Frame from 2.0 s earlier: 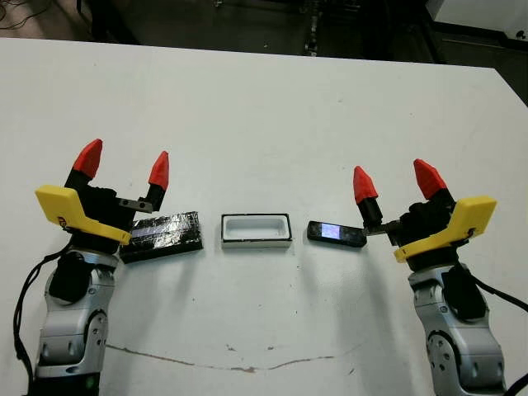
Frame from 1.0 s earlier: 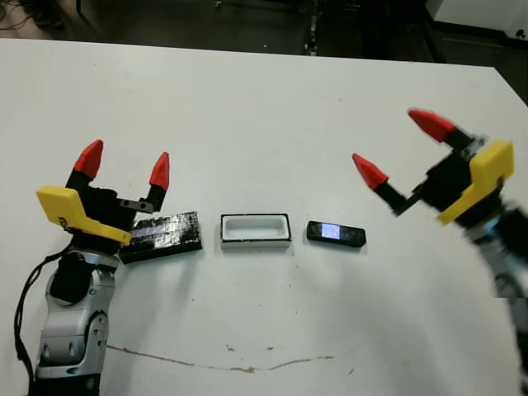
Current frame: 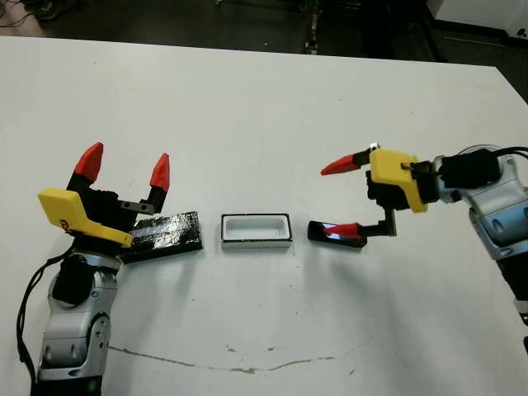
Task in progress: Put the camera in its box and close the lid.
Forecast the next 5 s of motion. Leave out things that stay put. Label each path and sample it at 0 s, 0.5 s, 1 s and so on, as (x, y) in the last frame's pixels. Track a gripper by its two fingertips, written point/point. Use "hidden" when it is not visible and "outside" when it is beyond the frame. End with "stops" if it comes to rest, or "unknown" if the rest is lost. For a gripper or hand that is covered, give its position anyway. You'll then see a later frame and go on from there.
small black camera: (337, 233) (337, 233) (337, 233) (336, 233) (334, 230) (334, 230) (301, 200) (257, 218) (256, 220) (255, 223) (258, 226)
right gripper: (323, 230)/(321, 173) (325, 246)/(318, 194) (325, 253)/(317, 200) (317, 244)/(314, 210) (315, 239)/(314, 218) (316, 234)/(316, 216) (280, 198)/(285, 181) (237, 219)/(240, 200) (236, 224)/(238, 205) (235, 228)/(236, 209) (238, 233)/(239, 214)

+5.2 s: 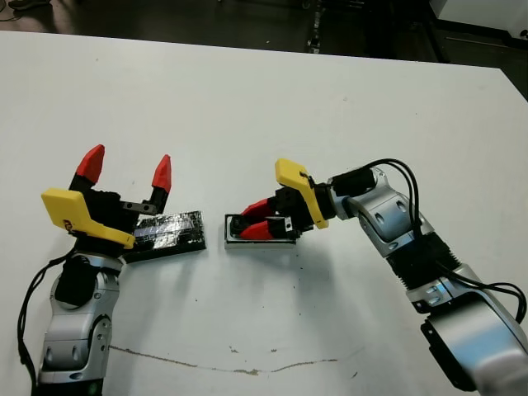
left gripper: (102, 144)/(167, 154) (102, 145)/(167, 155) (102, 145)/(168, 155) (102, 144)/(168, 155) (101, 142)/(167, 154) (107, 126)/(170, 159) (143, 127)/(178, 185) (176, 157)/(186, 210) (179, 172)/(186, 226) (182, 188)/(186, 241) (182, 201)/(184, 254)
right gripper: (240, 235)/(240, 215) (249, 248)/(246, 217) (263, 252)/(258, 202) (292, 219)/(303, 176) (323, 178)/(356, 148) (376, 190)/(397, 184) (387, 190)/(392, 189) stops

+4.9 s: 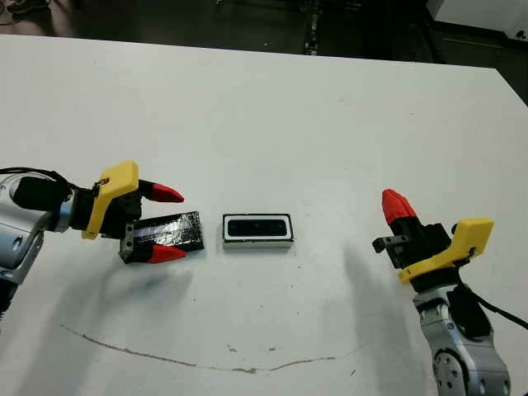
glossy black box lid: (161, 237) (161, 237) (161, 237) (164, 223) (167, 209) (179, 199) (218, 208) (235, 219) (238, 218) (243, 208) (241, 201)
left gripper: (184, 200)/(186, 253) (176, 205)/(180, 256) (173, 210)/(175, 259) (174, 197)/(181, 242) (174, 185)/(187, 224) (184, 178)/(199, 212) (226, 188)/(234, 222) (242, 199)/(249, 234) (245, 198)/(252, 233) (247, 188)/(258, 222) (245, 181)/(258, 213)

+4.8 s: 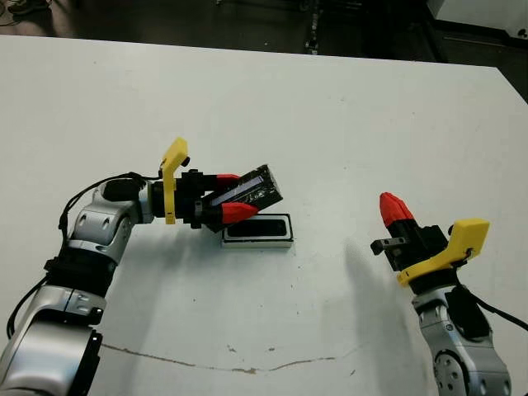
glossy black box lid: (242, 199) (241, 205) (240, 211) (242, 219) (244, 221) (252, 220) (259, 219) (265, 227) (266, 229) stops
left gripper: (245, 179)/(258, 210) (244, 185)/(257, 217) (244, 191)/(255, 224) (245, 200)/(256, 233) (248, 202)/(259, 236) (255, 201)/(268, 234) (262, 200)/(276, 233) (268, 207)/(276, 243) (271, 206)/(278, 246) stops

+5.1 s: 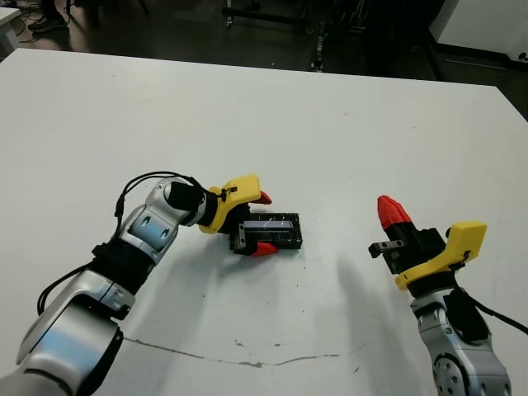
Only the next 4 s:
left gripper: (271, 202)/(277, 250) (250, 206)/(257, 257) (196, 204)/(203, 255) (189, 145)/(217, 178) (229, 142)/(256, 159) (260, 186)/(271, 193) (271, 206)/(275, 210) (266, 208)/(270, 212) (243, 163)/(246, 167)

